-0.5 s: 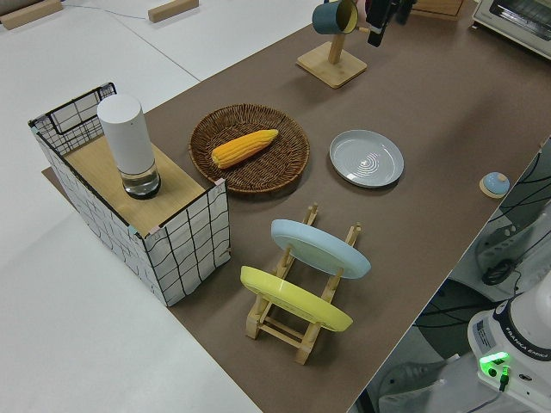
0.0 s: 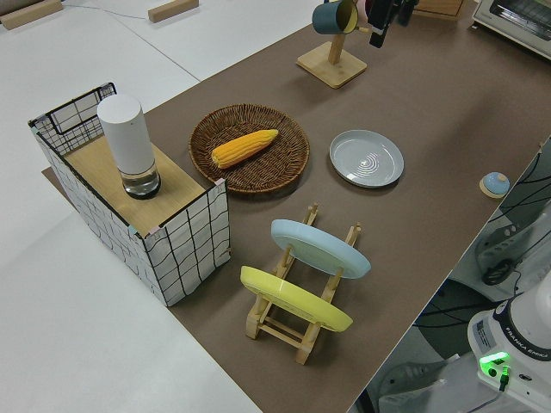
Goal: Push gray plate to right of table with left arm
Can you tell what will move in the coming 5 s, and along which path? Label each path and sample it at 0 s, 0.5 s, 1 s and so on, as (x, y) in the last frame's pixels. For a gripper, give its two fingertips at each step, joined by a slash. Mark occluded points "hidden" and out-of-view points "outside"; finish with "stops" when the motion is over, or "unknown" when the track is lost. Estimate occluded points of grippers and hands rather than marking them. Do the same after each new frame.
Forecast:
gray plate: (367, 158) (367, 158) (367, 158) (367, 158) (367, 158) (367, 158) (367, 158) (371, 156) (390, 147) (415, 131) (437, 115)
black robot gripper: (375, 46)/(402, 24) (373, 47)/(400, 25) (372, 48)/(398, 27) (364, 73)/(390, 52) (344, 144)/(370, 124) (348, 169)/(371, 151) (352, 186)/(368, 172) (359, 184)/(364, 178) (375, 170)/(379, 166) (402, 152)/(405, 149) (427, 135)/(430, 132)

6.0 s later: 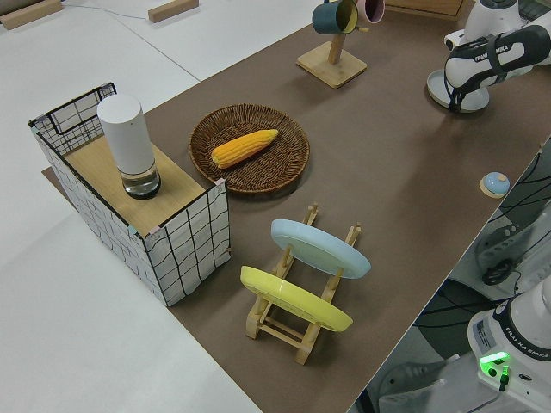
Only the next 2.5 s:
black robot gripper: (453, 111)/(456, 108) (428, 109)/(439, 101) (403, 108)/(421, 94) (386, 101)/(410, 84) (382, 83)/(409, 67) (380, 68)/(408, 53)

